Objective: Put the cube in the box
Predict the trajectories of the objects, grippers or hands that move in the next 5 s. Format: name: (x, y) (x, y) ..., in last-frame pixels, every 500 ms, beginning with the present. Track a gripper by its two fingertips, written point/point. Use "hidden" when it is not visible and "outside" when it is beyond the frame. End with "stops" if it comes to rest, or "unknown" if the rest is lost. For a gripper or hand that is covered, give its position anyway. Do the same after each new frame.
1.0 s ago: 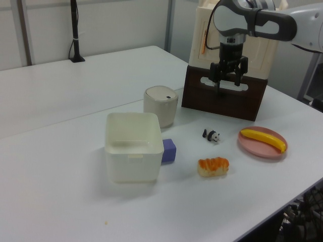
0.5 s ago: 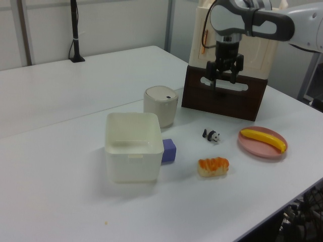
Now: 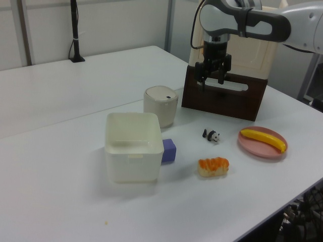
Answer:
purple cube: (166, 151) (166, 151) (166, 151) (166, 151) (166, 151) (166, 151) (166, 151) (166, 151) (166, 151) (166, 151) (169, 143)
gripper: (220, 84)/(202, 91) (223, 84)/(205, 91) (227, 83)/(208, 89) (228, 81)/(211, 87) (224, 81)/(210, 88) (213, 87)/(206, 95) (190, 108)/(194, 118) (175, 126)/(182, 138) (167, 134)/(174, 146) (165, 139)/(172, 151) (171, 140)/(176, 148)

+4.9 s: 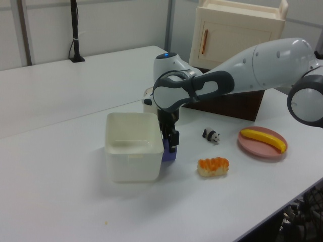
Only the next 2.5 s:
purple cube: (167, 150) (177, 122) (169, 113) (153, 135) hidden hidden
gripper: (167, 143)/(172, 152) (189, 118)/(194, 125) (171, 104)/(175, 113) (146, 113)/(149, 126) (146, 101)/(150, 115) (185, 93)/(180, 101)

